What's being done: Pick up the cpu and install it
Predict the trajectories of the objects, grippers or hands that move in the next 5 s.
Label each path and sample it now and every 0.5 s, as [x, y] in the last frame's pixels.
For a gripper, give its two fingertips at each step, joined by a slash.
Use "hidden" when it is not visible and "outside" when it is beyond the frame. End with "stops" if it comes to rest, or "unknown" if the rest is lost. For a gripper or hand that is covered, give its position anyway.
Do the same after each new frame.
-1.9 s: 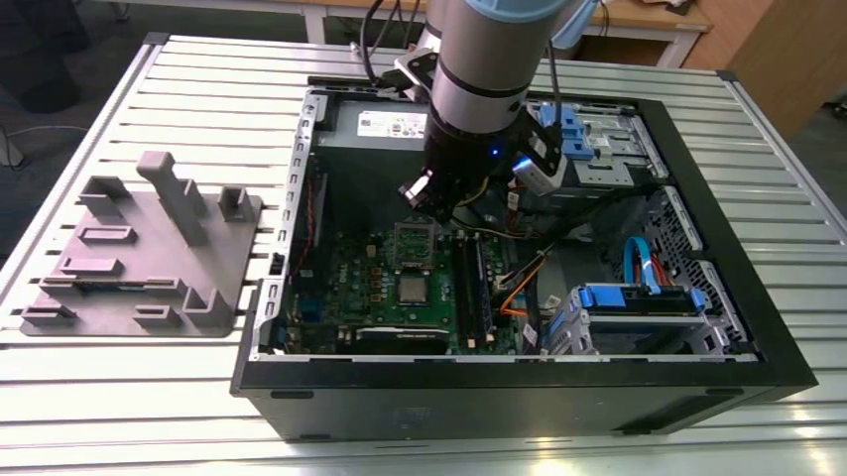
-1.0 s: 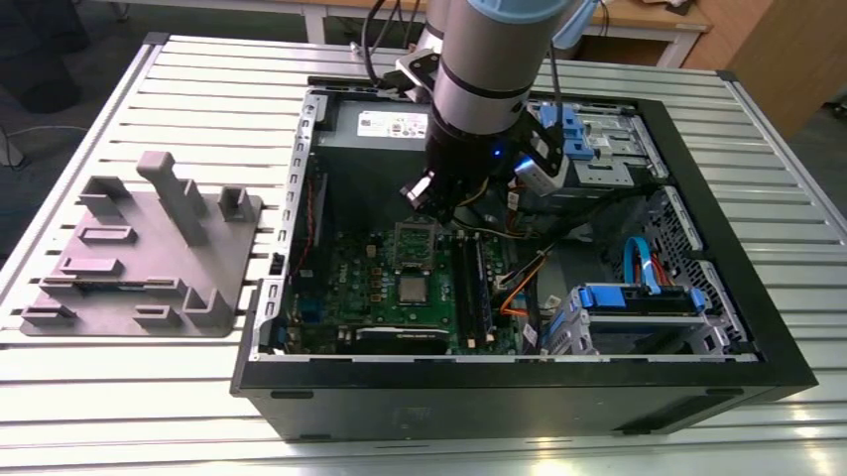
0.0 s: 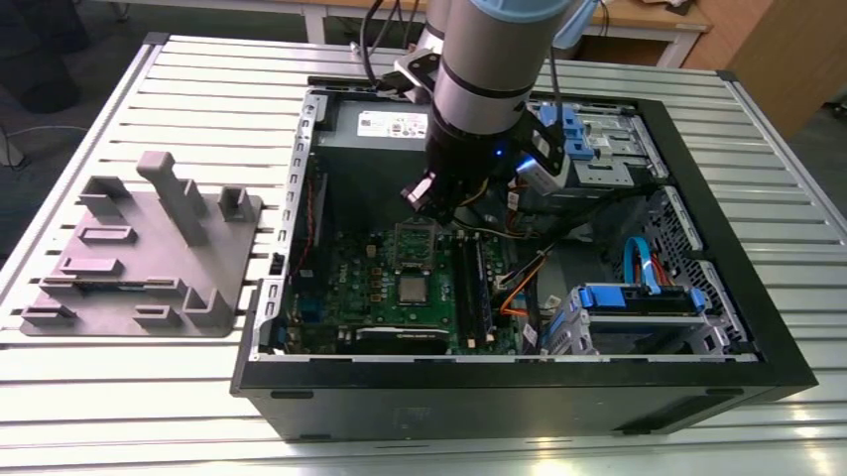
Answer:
metal CPU socket load plate: [414, 243] [414, 243] [414, 244] [414, 245] [414, 245] [414, 246] [414, 247] [414, 250] [414, 254] [414, 265] [413, 276]
gripper: [445, 227]/[445, 227] [445, 226]/[445, 227] [446, 227]/[445, 227] [445, 229]/[445, 230] [446, 232]/[445, 233] [446, 236]/[445, 237] [446, 241]/[446, 242] [446, 247]/[446, 247] [447, 253]/[447, 253] stops

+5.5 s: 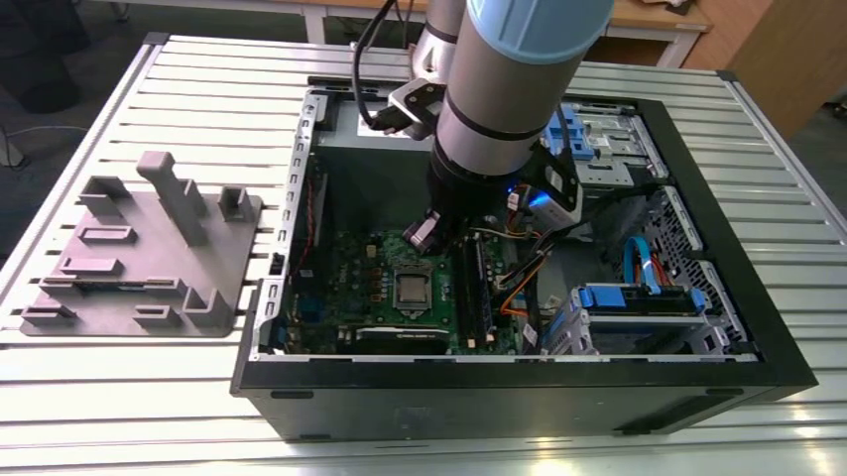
gripper: [448, 259]/[447, 260] [448, 259]/[447, 259] [448, 259]/[447, 259] [448, 256]/[448, 256] [449, 252]/[449, 252] [450, 248]/[449, 248] [450, 247]/[449, 247] [451, 246]/[450, 246] stops

